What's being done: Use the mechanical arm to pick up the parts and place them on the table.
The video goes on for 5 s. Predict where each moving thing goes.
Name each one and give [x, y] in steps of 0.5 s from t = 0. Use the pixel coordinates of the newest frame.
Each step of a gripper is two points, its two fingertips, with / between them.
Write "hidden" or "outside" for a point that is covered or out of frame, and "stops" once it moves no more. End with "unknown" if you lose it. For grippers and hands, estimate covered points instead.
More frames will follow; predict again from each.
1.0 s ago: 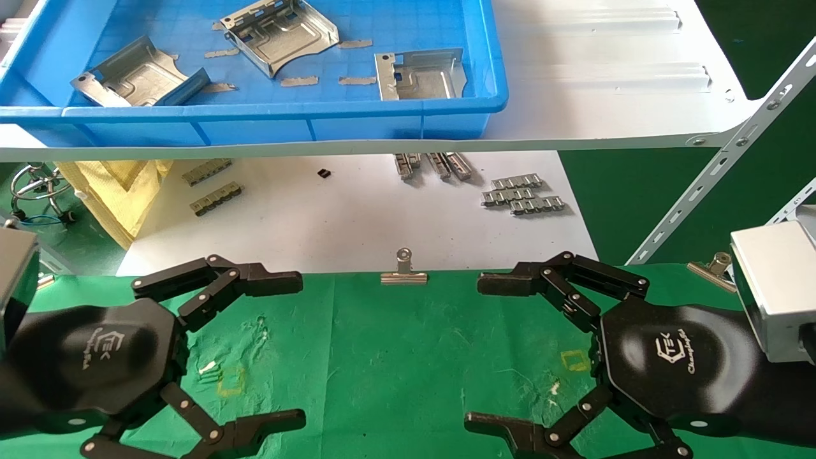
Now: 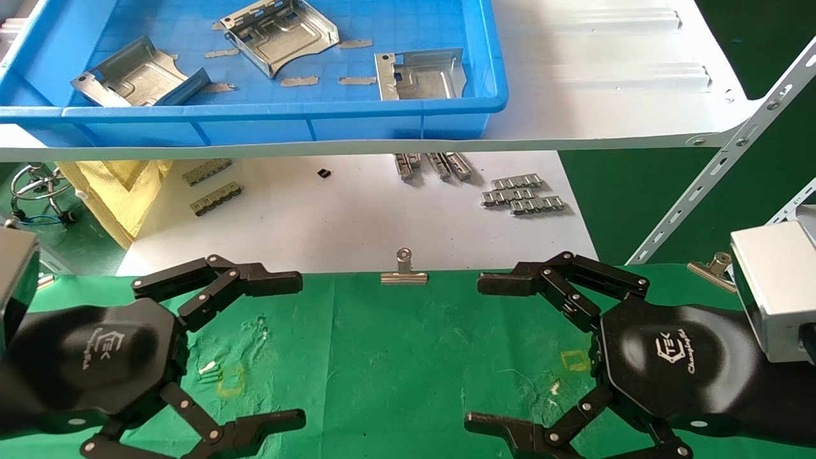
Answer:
silver metal bracket: [279, 34] [279, 34] [279, 34] [279, 34] [279, 34] [279, 34] [279, 34] [279, 34] [279, 34] [279, 34] [279, 18]
robot's left gripper: [301, 401]/[298, 288] [301, 401]/[298, 288] [301, 401]/[298, 288] [301, 401]/[298, 288] [301, 402]/[298, 289] [304, 329]/[294, 227] [321, 21]/outside [303, 7]/outside [291, 18]/outside [275, 9]/outside outside
robot's right gripper: [476, 425]/[479, 287] [476, 425]/[479, 287] [476, 425]/[479, 287] [473, 421]/[476, 289] [462, 399]/[465, 303] [452, 367]/[454, 327] [451, 351]/[452, 342] stops

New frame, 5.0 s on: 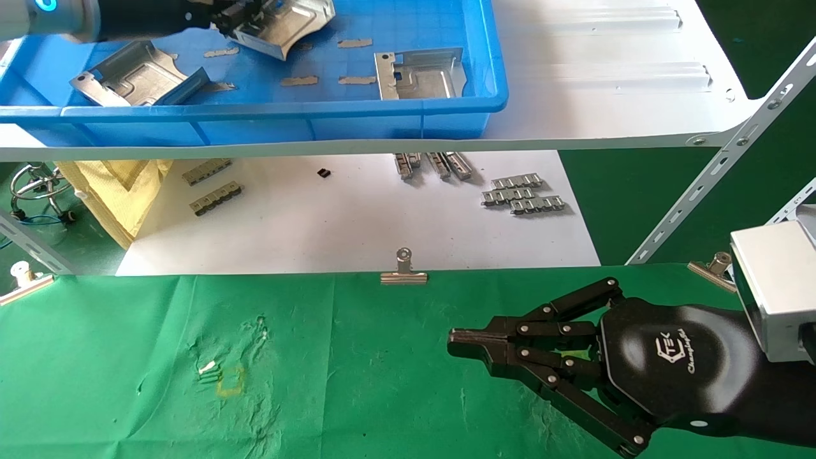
silver metal bracket: [279, 18] [270, 0] [254, 117] [238, 279] [226, 370] [219, 383] [222, 378] [227, 376] stops
robot's left gripper: outside outside [263, 18]/[259, 8] [251, 226]/[250, 216] [239, 322]/[239, 314] [226, 346]/[226, 339] [229, 343]/[229, 335] [225, 332]/[219, 310] [224, 331]/[207, 299] [231, 332]/[211, 289] [251, 326]/[235, 272]
robot's right gripper: [451, 350]/[452, 343] [451, 354]/[452, 340] [454, 378]/[457, 319] [466, 410]/[470, 296] [475, 424]/[478, 287] stops

